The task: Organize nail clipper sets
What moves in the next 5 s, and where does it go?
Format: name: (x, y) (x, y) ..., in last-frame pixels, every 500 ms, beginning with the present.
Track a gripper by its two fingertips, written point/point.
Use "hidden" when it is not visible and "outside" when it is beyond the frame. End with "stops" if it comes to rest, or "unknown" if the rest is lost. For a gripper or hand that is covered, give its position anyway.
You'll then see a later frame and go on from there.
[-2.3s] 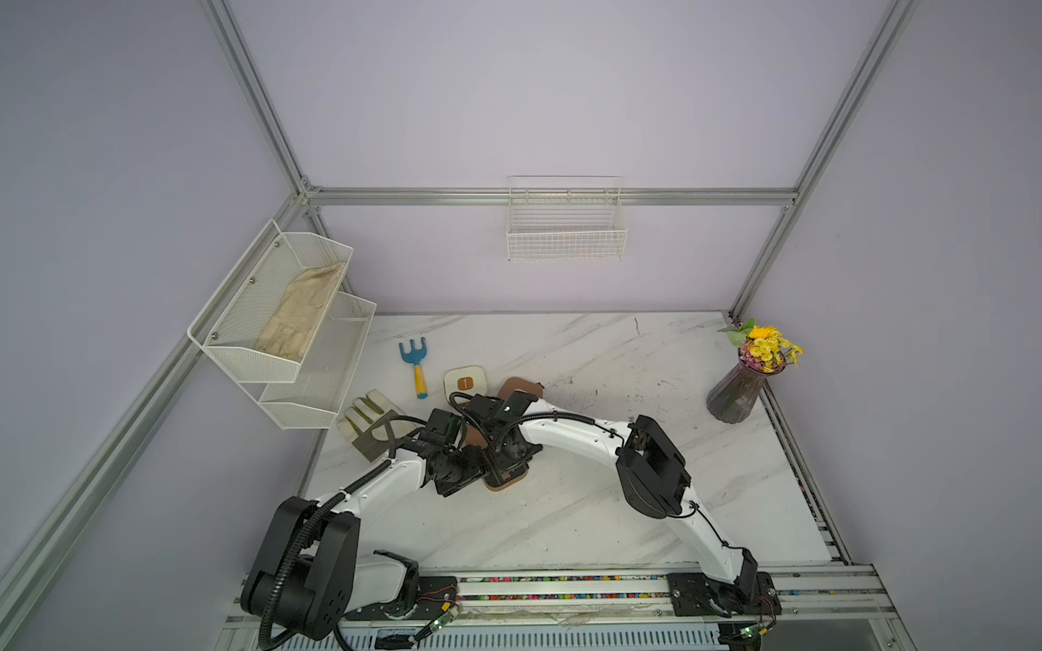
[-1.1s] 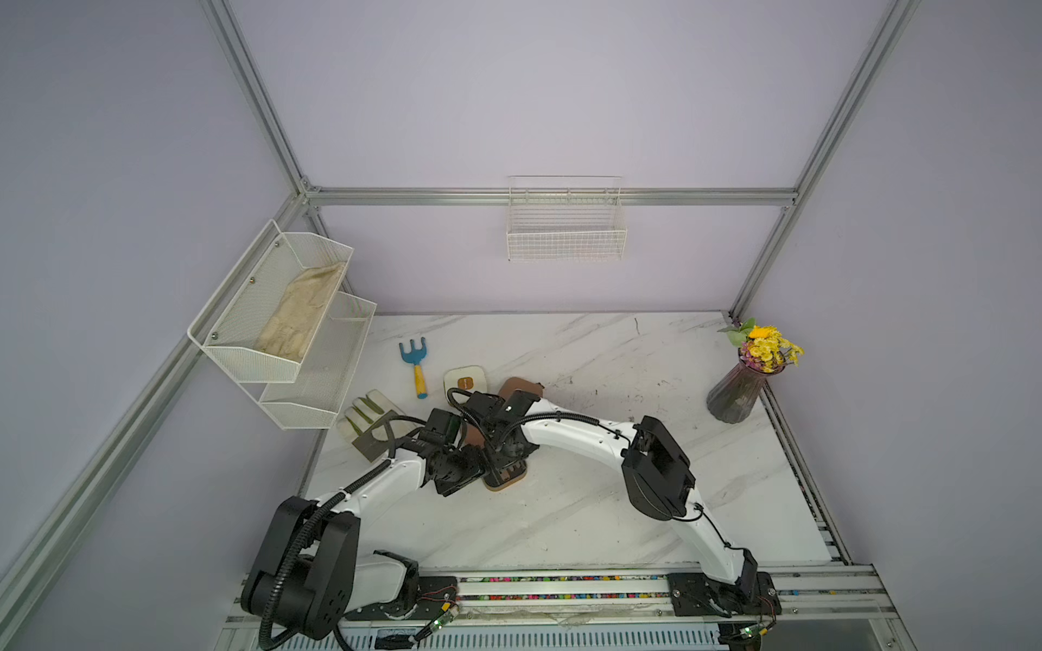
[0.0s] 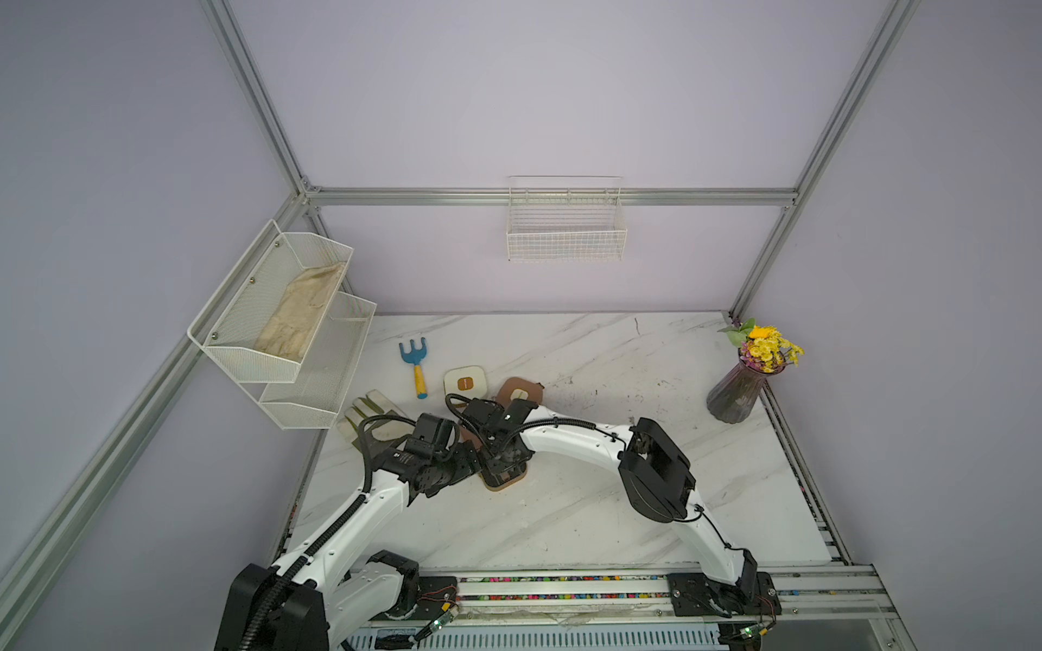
brown nail clipper case: (492, 449) (492, 449) (492, 449) (492, 448) (493, 448) (503, 443) (510, 441) (510, 440) (511, 440) (517, 438) (522, 422)
robot's left gripper: (448, 477)/(480, 460) (434, 481)/(469, 463) (419, 456)/(450, 433) (391, 440)/(421, 409) (396, 442)/(426, 412) (407, 445)/(436, 416) (420, 451)/(450, 426) (425, 452)/(454, 427) (428, 450)/(457, 426) (429, 455)/(455, 434) (446, 453)/(466, 436)
robot's right gripper: (501, 463)/(508, 460) (503, 460)/(511, 456) (494, 457)/(506, 453) (460, 510)/(469, 506) (478, 490)/(486, 486) (531, 465)/(539, 461) (538, 432)/(551, 428) (551, 433)/(561, 430) (552, 431)/(554, 431) (557, 432)/(558, 432) (565, 410)/(566, 410)

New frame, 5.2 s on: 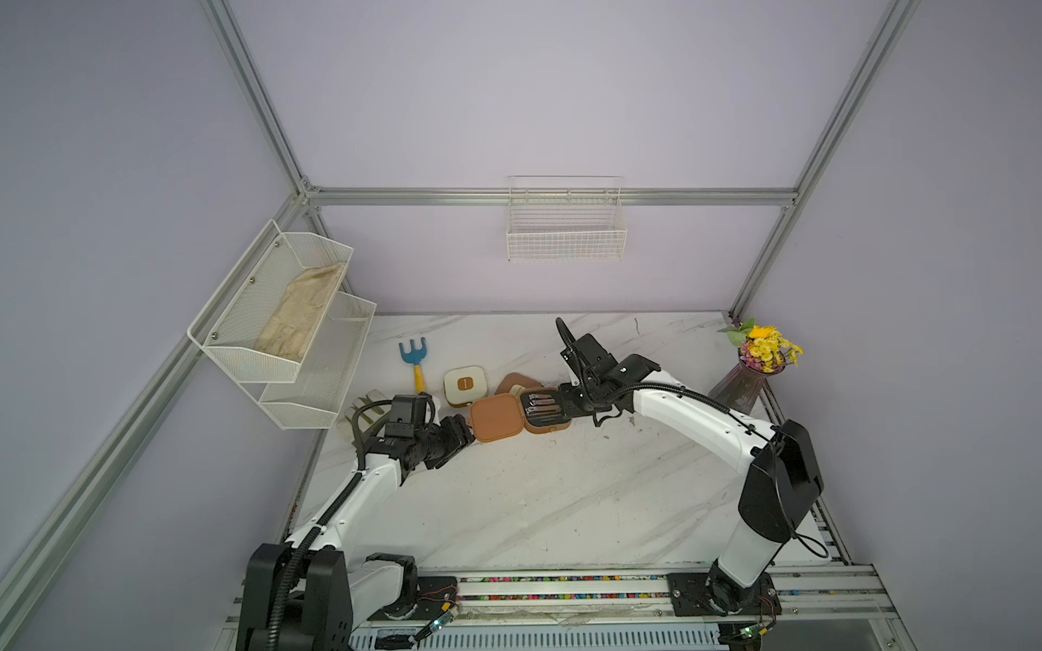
brown nail clipper case: (521, 413) (524, 415) (522, 427) (520, 439) (518, 451) stops
robot's left gripper: (461, 446)/(480, 431) (470, 429)/(488, 416) (483, 433)/(502, 421) (484, 446)/(504, 434) (481, 452)/(501, 440) (487, 459)/(511, 448) stops
robot's right gripper: (566, 406)/(566, 406) (569, 410)/(569, 410) (547, 430)/(547, 430) (537, 454)/(538, 454) (542, 452)/(563, 451) (552, 444)/(578, 441) (535, 454)/(550, 452) (529, 451)/(540, 450) stops

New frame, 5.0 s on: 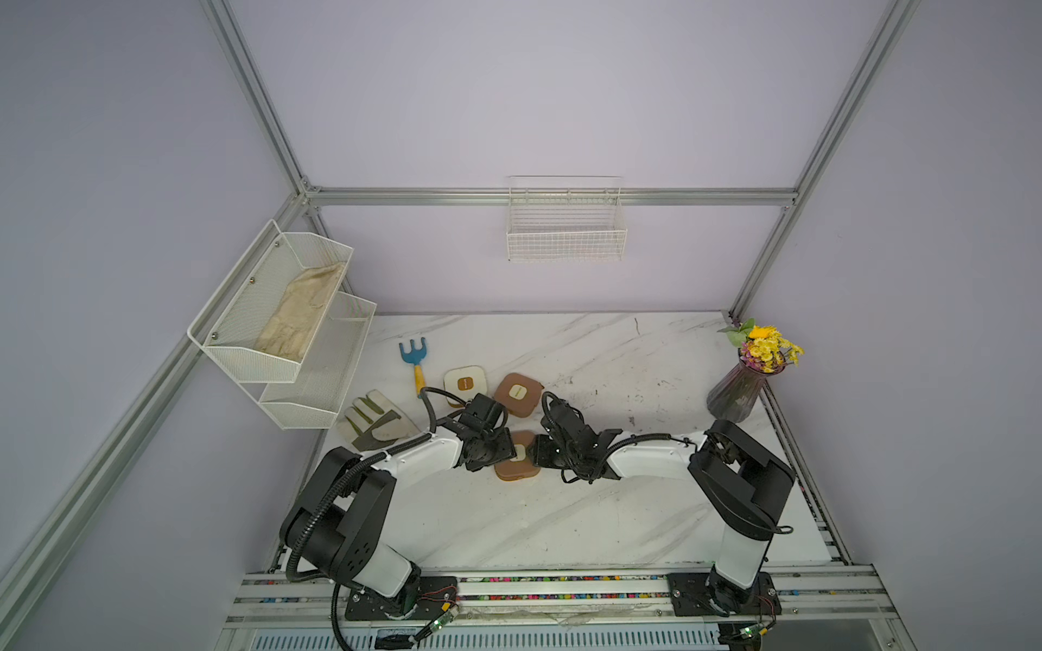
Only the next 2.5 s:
robot's left gripper: (489, 460)/(512, 452) (496, 462)/(519, 455) (475, 456)/(507, 449) (390, 387)/(436, 371) (377, 428)/(419, 416) (389, 413)/(429, 407)
robot's right gripper: (528, 456)/(542, 458) (528, 456)/(541, 458) (559, 433)/(582, 432) (637, 418)/(676, 413) (657, 410)/(694, 411) (663, 397)/(700, 401)

